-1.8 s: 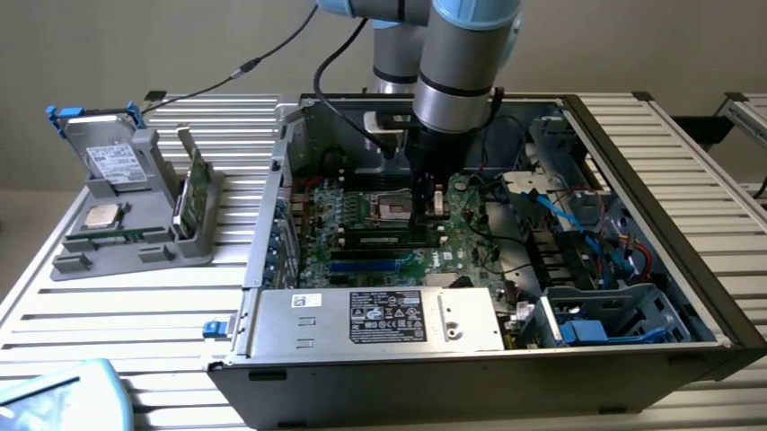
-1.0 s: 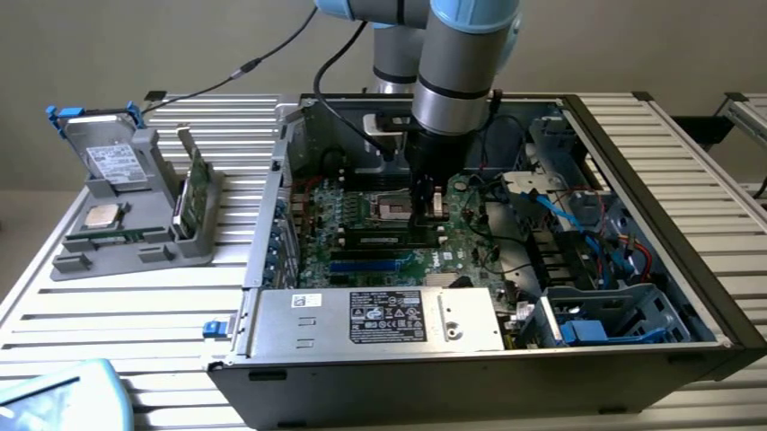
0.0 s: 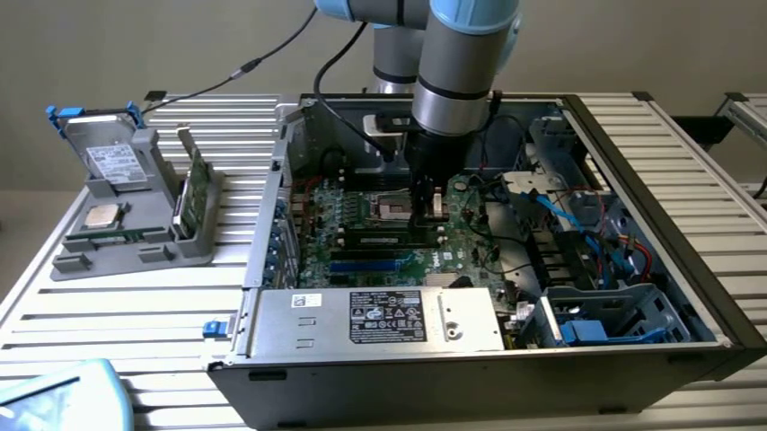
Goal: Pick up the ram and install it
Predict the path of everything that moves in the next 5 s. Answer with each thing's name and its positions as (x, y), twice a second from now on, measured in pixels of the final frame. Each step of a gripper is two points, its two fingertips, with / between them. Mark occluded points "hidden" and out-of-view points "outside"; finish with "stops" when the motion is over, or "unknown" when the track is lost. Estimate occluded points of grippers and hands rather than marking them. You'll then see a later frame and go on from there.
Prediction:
gripper: (417, 232)/(417, 232) (417, 231)/(417, 231) (415, 229)/(415, 230) (407, 229)/(407, 230) (399, 230)/(399, 230) (393, 230)/(393, 230) stops

